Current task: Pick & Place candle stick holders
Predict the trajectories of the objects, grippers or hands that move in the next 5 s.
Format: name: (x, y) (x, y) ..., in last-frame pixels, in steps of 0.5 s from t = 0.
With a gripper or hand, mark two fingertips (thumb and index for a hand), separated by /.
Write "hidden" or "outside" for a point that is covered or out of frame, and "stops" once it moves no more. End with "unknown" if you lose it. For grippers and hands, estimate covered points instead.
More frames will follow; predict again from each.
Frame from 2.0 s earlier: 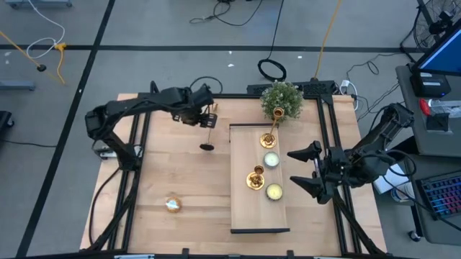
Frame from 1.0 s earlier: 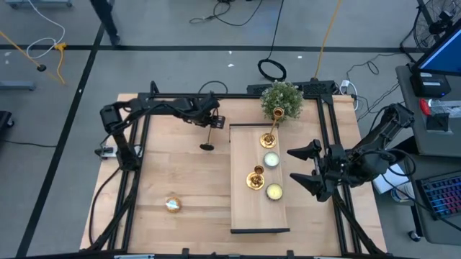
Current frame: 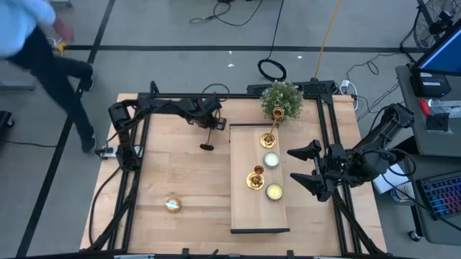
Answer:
gold candlestick holder: (210, 131) (203, 112) (203, 136) (215, 169) (236, 208) (247, 220) (243, 215) stops
passerby's hand: (62, 38)/(70, 41) (14, 171)/(22, 177) outside outside outside outside outside outside outside outside outside
robot's left gripper: (211, 126)/(215, 126) (207, 108)/(208, 108) (199, 110)/(199, 111) (220, 188)/(220, 190) (245, 222)/(245, 223) (251, 222)/(251, 223) (245, 214)/(245, 215) (246, 217)/(246, 218) (247, 218)/(247, 219) (248, 217)/(248, 218) (250, 213)/(248, 217)

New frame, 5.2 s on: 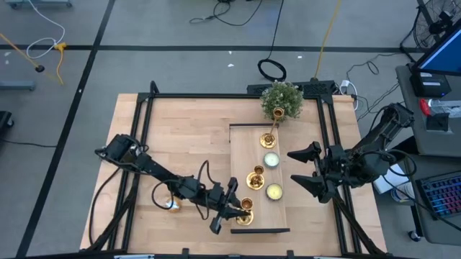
robot's left gripper: (250, 212)/(249, 215) (249, 214)/(248, 217) (250, 214)/(249, 218) (251, 212)/(246, 222) (250, 212)/(246, 222) (246, 208)/(243, 216) (230, 210)/(227, 218) (193, 201)/(195, 206) (169, 194)/(171, 201) (168, 196)/(180, 208) (162, 199)/(176, 208)

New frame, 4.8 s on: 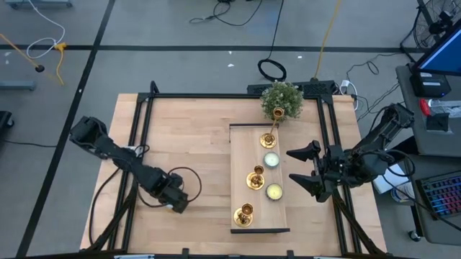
white candle in orange tin: (173, 205) (173, 205) hidden hidden (189, 176) (188, 176) hidden hidden hidden (197, 158) (181, 115)
robot's left gripper: (164, 198)/(178, 207) (161, 199)/(176, 208) (166, 208)/(177, 215) (173, 200)/(181, 204) (178, 180)/(180, 181) (180, 175)/(189, 186) (182, 167)/(193, 180) (185, 172)/(195, 184) (189, 173)/(197, 183) (194, 157)/(202, 164) (190, 111)/(190, 124)
robot's right gripper: (289, 175)/(287, 154) (289, 175)/(287, 154) (290, 175)/(287, 154) (290, 175)/(287, 154) (290, 174)/(287, 153) (290, 172)/(287, 152) (290, 171)/(287, 151) (291, 171)/(287, 151) (291, 171)/(287, 151) (294, 168)/(290, 148) (305, 153)/(286, 146)

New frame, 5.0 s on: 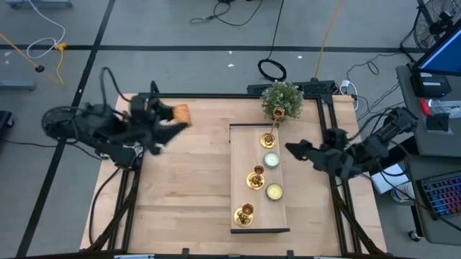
white candle in orange tin: (181, 115) (243, 153) (251, 154) (252, 155) (252, 158) (253, 161) (260, 162) (272, 177) (287, 198) (289, 215) (282, 218)
robot's left gripper: (190, 111)/(190, 124) (246, 138)/(246, 163) (256, 141)/(256, 165) (254, 143)/(254, 167) (258, 150)/(258, 173) (257, 147)/(257, 170) (256, 146)/(256, 170) (232, 128)/(238, 151) (213, 141)/(218, 160) (210, 151)/(213, 166) (209, 159)/(211, 171)
robot's right gripper: (305, 153)/(286, 146) (290, 146)/(275, 141) (269, 156)/(256, 150) (264, 156)/(247, 154) (256, 158)/(241, 157) (255, 160)/(242, 159) (253, 161)/(243, 161) (264, 173)/(258, 163) (280, 207)/(280, 191) (287, 226)/(289, 209) (278, 221)/(282, 205)

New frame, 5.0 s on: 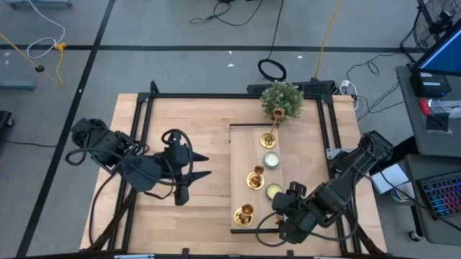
white candle in orange tin: (282, 218) (280, 217) (277, 216) (274, 215) stops
robot's left gripper: (209, 159)/(211, 171) (208, 162)/(210, 173) (208, 162)/(210, 173) (207, 164)/(209, 175) (207, 166)/(209, 177) (207, 166)/(208, 177) (207, 166)/(208, 177) (207, 166)/(208, 177) (207, 167)/(208, 178) (200, 162)/(202, 172) (199, 162)/(201, 172)
robot's right gripper: (278, 221)/(282, 205) (278, 219)/(286, 206) (275, 219)/(287, 210) (268, 222)/(280, 214) (268, 223)/(281, 214) (266, 218)/(280, 208) (267, 219)/(282, 208) (266, 218)/(280, 206) (268, 206)/(281, 194) (278, 210)/(284, 199) (284, 209)/(284, 209)

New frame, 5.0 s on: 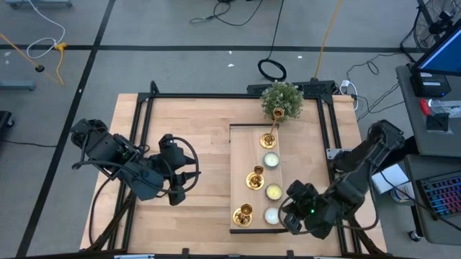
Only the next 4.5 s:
robot's right gripper: (284, 209)/(284, 209) (275, 207)/(275, 207) (275, 211)/(275, 211) (272, 209)/(272, 209) (269, 203)/(269, 203) (271, 202)/(271, 202) (272, 206)/(272, 206) (275, 200)/(275, 200) (268, 192)/(268, 192) (292, 207)/(292, 207)

